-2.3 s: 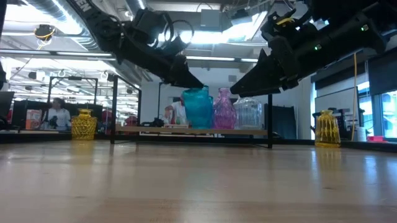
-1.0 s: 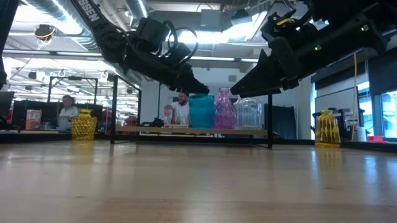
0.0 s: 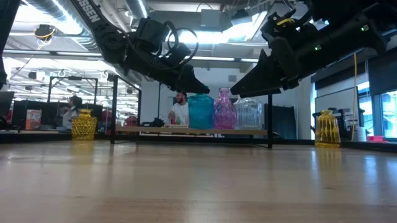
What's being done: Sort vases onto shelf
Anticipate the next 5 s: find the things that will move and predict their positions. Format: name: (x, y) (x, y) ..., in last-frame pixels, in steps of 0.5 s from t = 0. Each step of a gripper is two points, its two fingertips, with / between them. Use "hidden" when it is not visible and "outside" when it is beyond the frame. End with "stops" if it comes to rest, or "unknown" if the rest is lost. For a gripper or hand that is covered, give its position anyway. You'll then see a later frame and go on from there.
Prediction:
robot's left gripper: (205, 92)/(209, 92) (199, 76)/(203, 74) (161, 77)/(160, 73) (155, 77)/(155, 73) (155, 79)/(154, 76) stops
robot's right gripper: (232, 92)/(241, 96) (233, 93)/(241, 96) (231, 87)/(239, 94) (265, 46)/(279, 56) (300, 91)/(321, 89) (310, 106)/(331, 102) (310, 113)/(328, 108) (313, 120)/(328, 114) (314, 122)/(328, 117) (313, 122)/(327, 118) (311, 129)/(325, 125)

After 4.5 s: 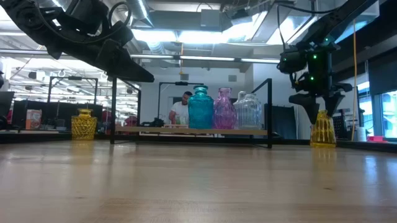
tall ribbed yellow vase: (323, 129) (320, 129) (316, 128) (317, 125) (276, 116) (234, 113) (214, 119) (211, 123) stops
robot's left gripper: (154, 81)/(153, 79) (154, 81)/(153, 79) (154, 81)/(153, 79) (154, 81)/(153, 78) (154, 79)/(152, 76) (155, 78)/(152, 75) (155, 80)/(152, 77) (155, 80)/(152, 77) (155, 81)/(152, 78) (156, 79)/(153, 75) (157, 79)/(152, 70)
robot's right gripper: (313, 122)/(327, 118) (311, 129)/(324, 125) (306, 126)/(316, 122) (311, 123)/(320, 120) (273, 101)/(277, 105) (229, 98)/(232, 102) (212, 115)/(216, 116) (209, 117)/(214, 118) (214, 102)/(219, 105) (221, 77)/(224, 85) (243, 41)/(243, 51)

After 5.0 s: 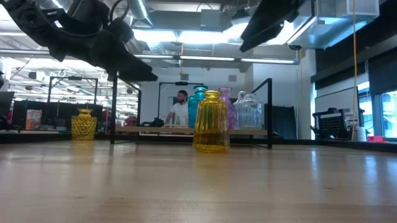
tall ribbed yellow vase: (212, 123) (212, 123) (212, 123) (221, 122) (222, 122) (224, 122) (222, 121) (208, 103) (186, 82) (161, 66) (169, 84)
robot's left gripper: (157, 79)/(152, 72) (165, 76)/(158, 67) (200, 106)/(194, 98) (215, 112)/(211, 106) (226, 107)/(220, 102) (227, 109)/(223, 106) (225, 109)/(222, 106) (215, 94)/(210, 89) (181, 63)/(177, 57) (160, 58)/(162, 55) (169, 80)/(172, 76)
robot's right gripper: (241, 42)/(241, 52) (257, 15)/(256, 28) outside/(250, 7) outside/(248, 8) outside/(248, 9) outside/(248, 9) outside/(248, 9) outside/(248, 9) outside/(248, 10) outside/(248, 10) outside/(249, 12)

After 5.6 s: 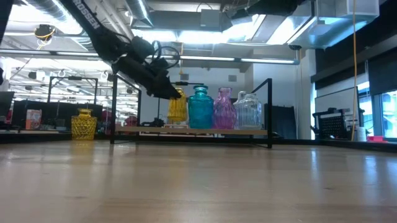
robot's left gripper: (177, 99)/(180, 97) (179, 107)/(184, 104) (179, 107)/(184, 105) (180, 106)/(186, 104) (170, 78)/(176, 73) (131, 64)/(142, 64) (102, 80)/(116, 84) (99, 87)/(110, 91) (89, 94)/(98, 101) (86, 101)/(94, 110) (87, 96)/(94, 104)

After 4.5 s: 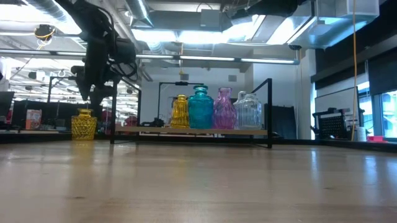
robot's left gripper: (86, 100)/(94, 109) (87, 98)/(94, 106) (90, 83)/(100, 87) (83, 99)/(90, 106) (85, 101)/(91, 108) (84, 110)/(92, 115) (86, 116)/(92, 120) (86, 116)/(89, 118) (86, 116)/(88, 118) (86, 114)/(87, 114) (85, 110)/(86, 111)
robot's right gripper: outside/(249, 12) outside/(249, 12) (254, 15)/(250, 29) stops

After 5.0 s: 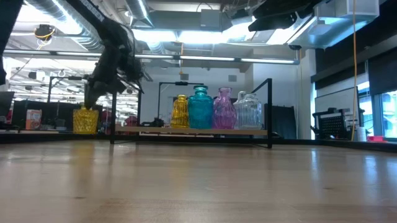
diamond-patterned yellow vase: (86, 120) (94, 89) (120, 80) (147, 72) (162, 85) (169, 107) (175, 112) stops
robot's left gripper: (85, 109)/(86, 109) (91, 79)/(92, 80) (116, 51)/(117, 52) (143, 47)/(144, 47) (158, 75)/(158, 76) (166, 95)/(166, 95) (172, 97)/(172, 98) (175, 98)/(175, 99) (178, 97)/(178, 98) stops

